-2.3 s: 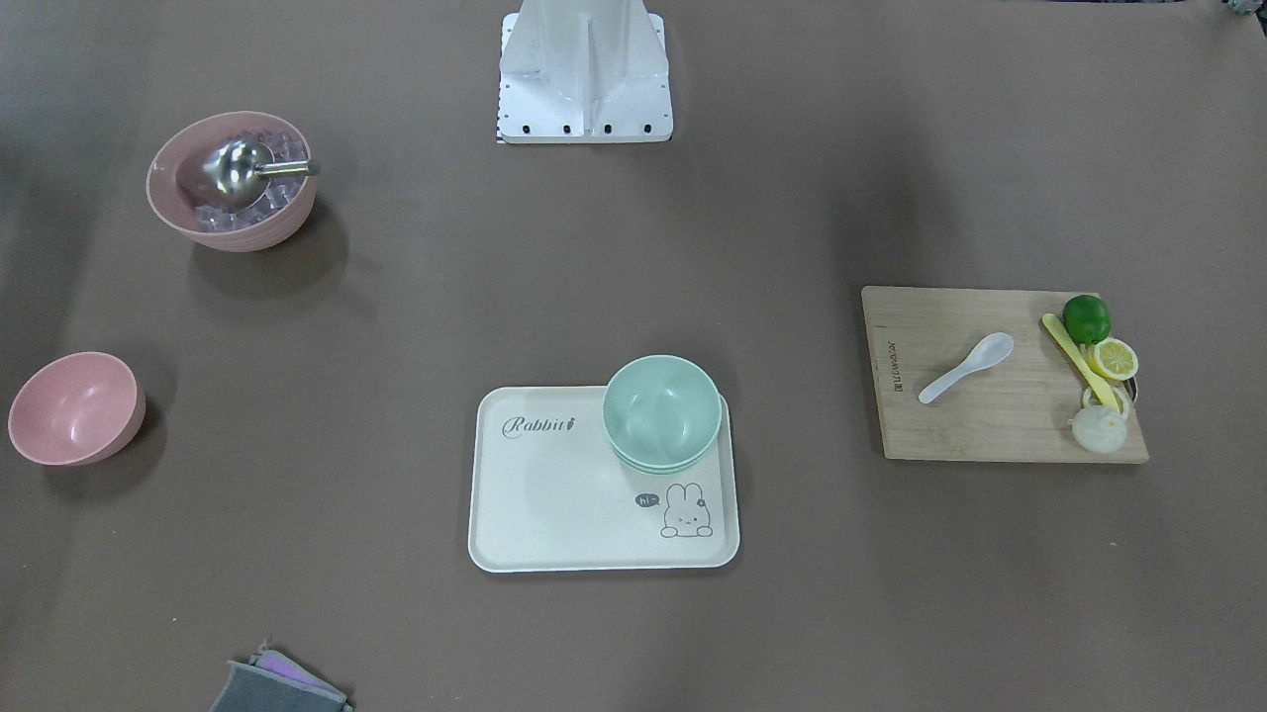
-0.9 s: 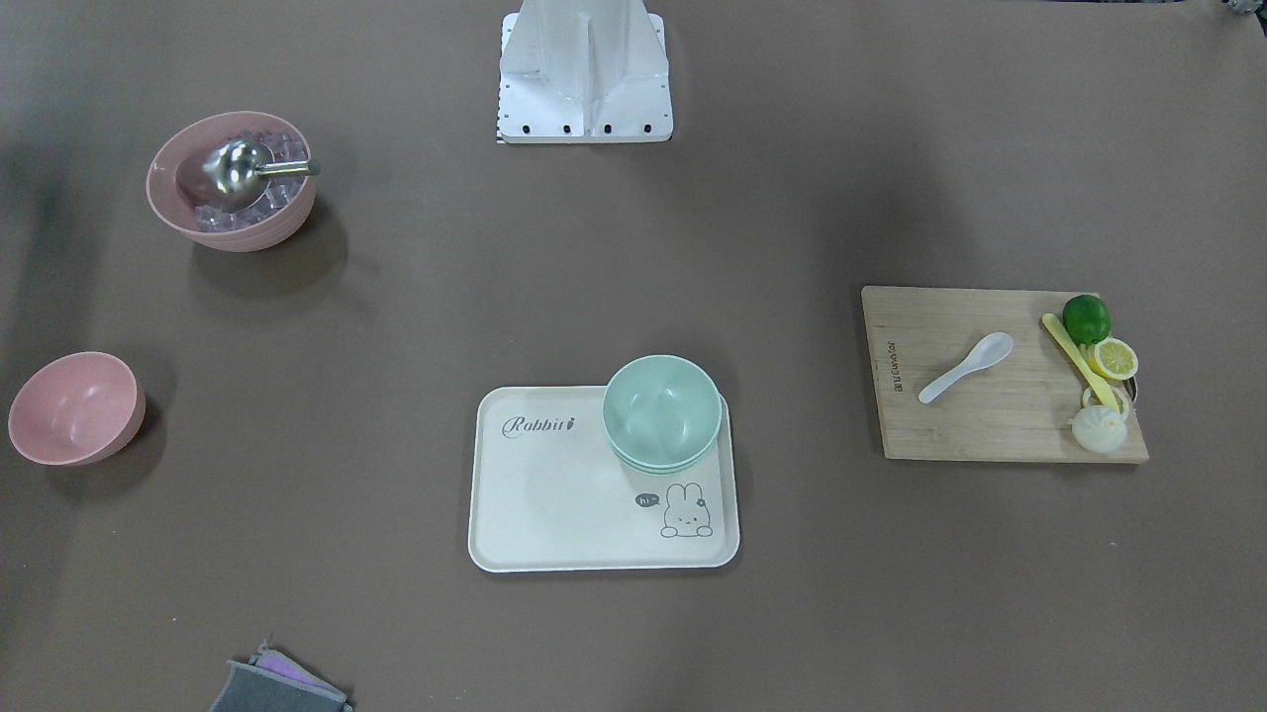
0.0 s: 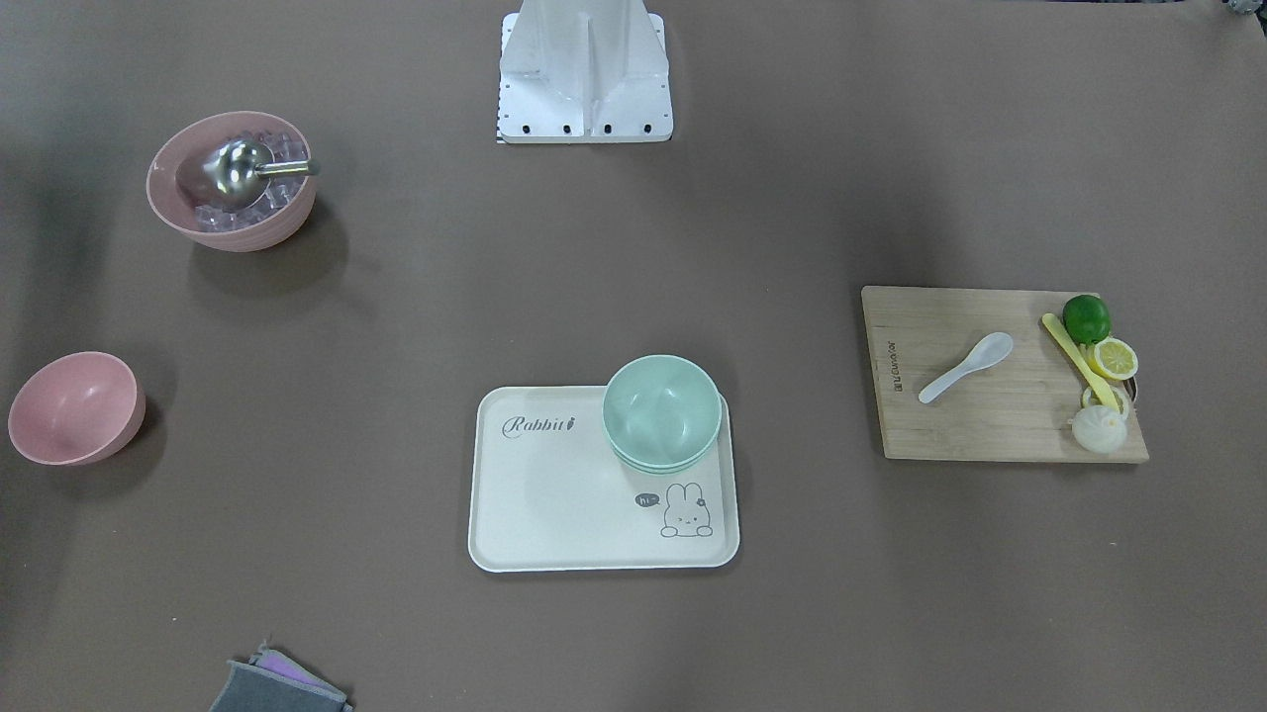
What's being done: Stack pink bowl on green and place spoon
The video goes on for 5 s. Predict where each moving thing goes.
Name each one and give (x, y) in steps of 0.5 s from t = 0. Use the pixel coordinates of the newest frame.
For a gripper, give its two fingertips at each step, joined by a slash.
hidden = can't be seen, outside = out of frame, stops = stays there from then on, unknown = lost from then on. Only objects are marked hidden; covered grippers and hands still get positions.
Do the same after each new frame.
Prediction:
robot's left gripper: outside outside/(1238, 360) (1115, 434)/(1038, 385) (1008, 412)/(948, 371) (972, 400)/(926, 368) (956, 386)/(940, 375) (946, 380)/(943, 377) (935, 376)/(932, 373) stops
robot's right gripper: outside outside outside (87, 367)/outside (96, 368)/(8, 374) (97, 368)/(9, 374) (97, 368)/(9, 374) (97, 369)/(9, 375) (88, 375)/(2, 378) (72, 395)/(2, 397) (42, 407)/(21, 408)

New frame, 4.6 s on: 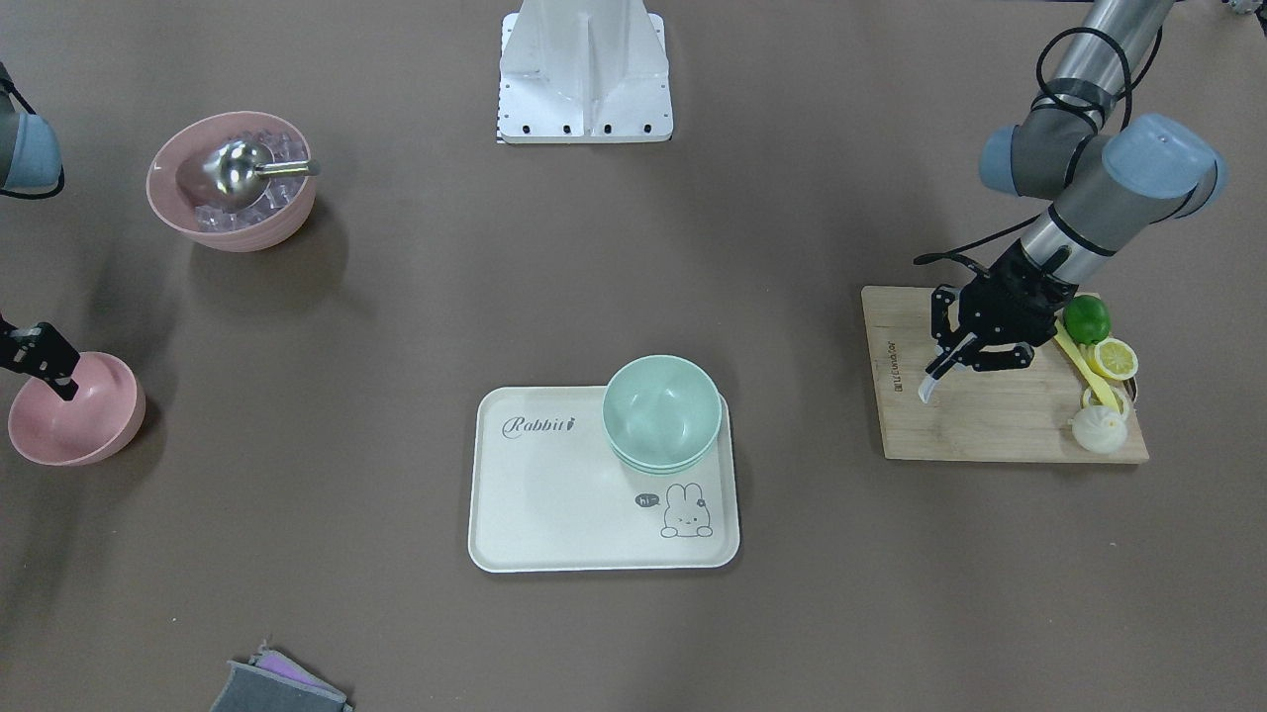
small pink bowl: (75, 409) (71, 416) (80, 422) (209, 427) (337, 432) (481, 424) (605, 406) (630, 406) (655, 407) (665, 406) (665, 403)
robot's right gripper: (68, 398)/(4, 400) (29, 410)/(18, 411) (12, 424)/(8, 424) (60, 454)/(56, 455) (274, 448)/(270, 448) (457, 404)/(453, 403) (570, 393)/(567, 392) (604, 398)/(601, 398) (609, 404)/(606, 403) (612, 398)/(609, 397) (614, 394)/(610, 393)

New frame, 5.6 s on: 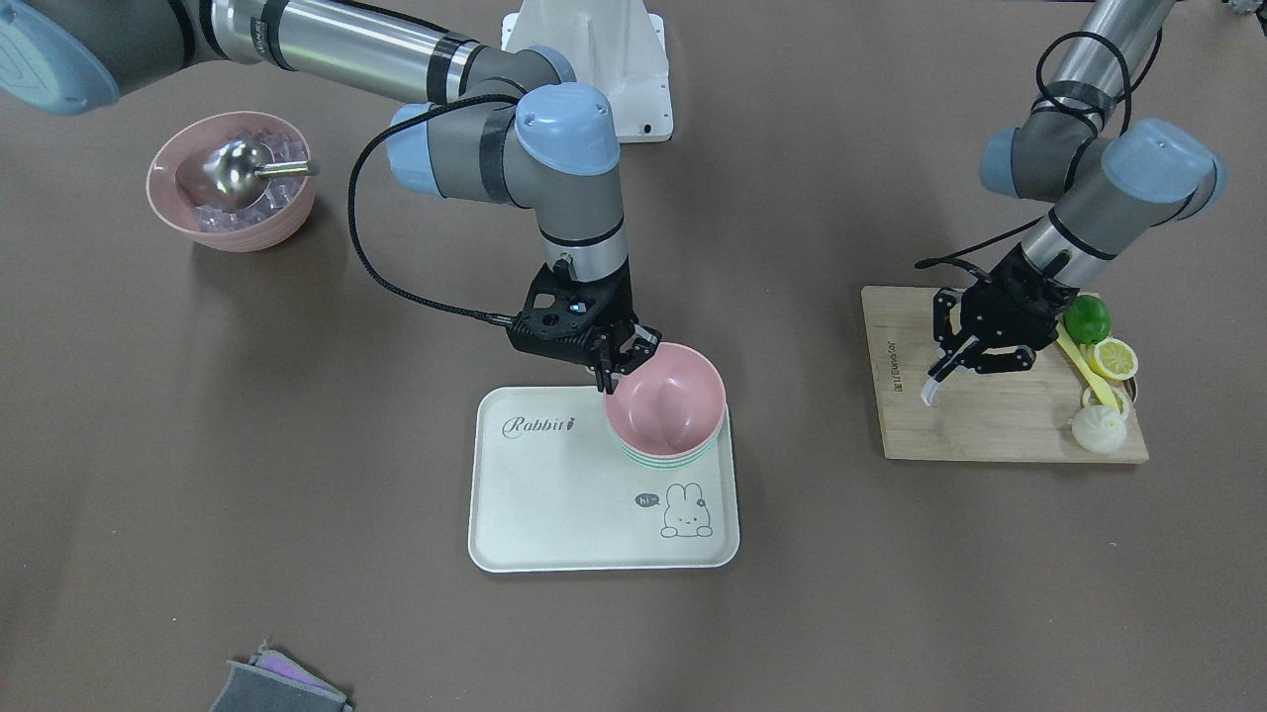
white spoon: (960, 360) (948, 363) (936, 366) (875, 378) (777, 397) (679, 415) (636, 423) stops
robot's left gripper: (936, 377)/(933, 375) (936, 377)/(933, 375) (927, 378)/(924, 375) (866, 384)/(863, 381) (738, 380)/(734, 377) (638, 424)/(634, 421) (623, 433)/(620, 430) (623, 433)/(616, 426) (643, 441)/(606, 411) (736, 466)/(667, 416) (964, 483)/(887, 427)
robot's right gripper: (610, 395)/(607, 394) (611, 396)/(606, 395) (613, 405)/(569, 396) (506, 429)/(428, 419) (303, 472)/(215, 470) (108, 472)/(9, 483) outside outside outside outside outside

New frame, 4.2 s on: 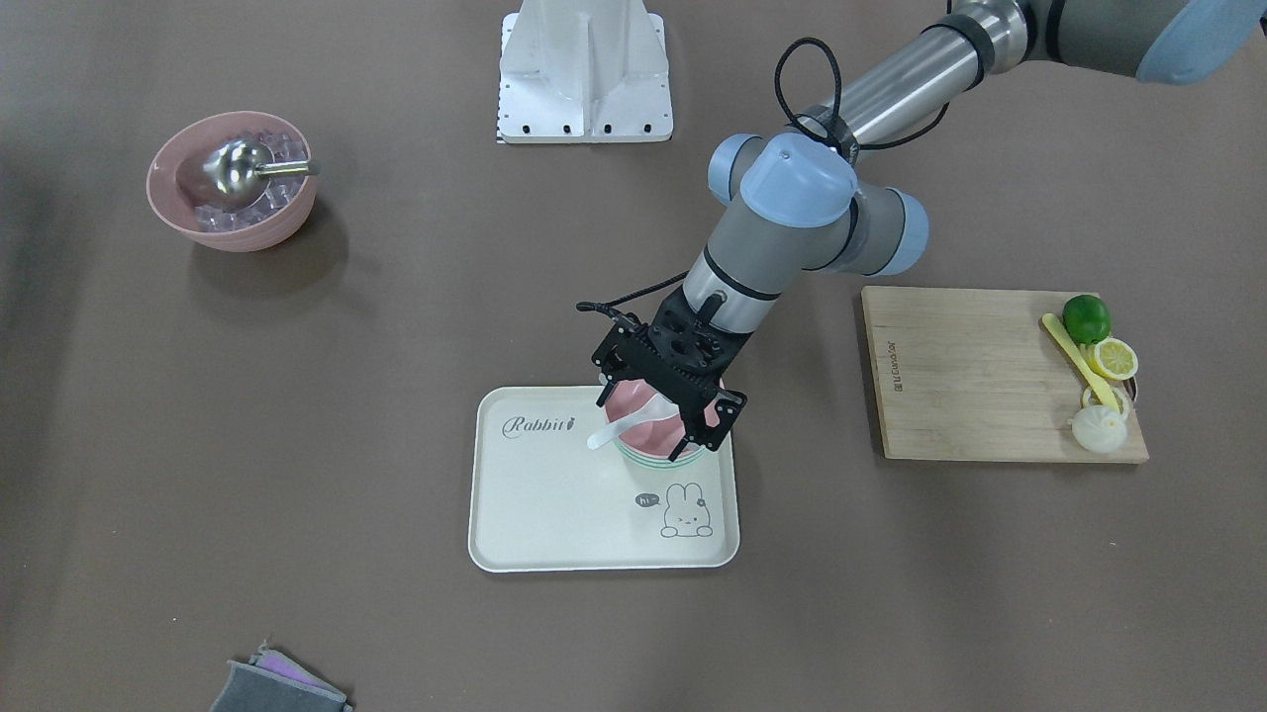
robot's left gripper: (664, 450)/(608, 406) (813, 470)/(740, 419) (1077, 493)/(995, 433) outside/(1259, 412) outside outside outside outside outside stops

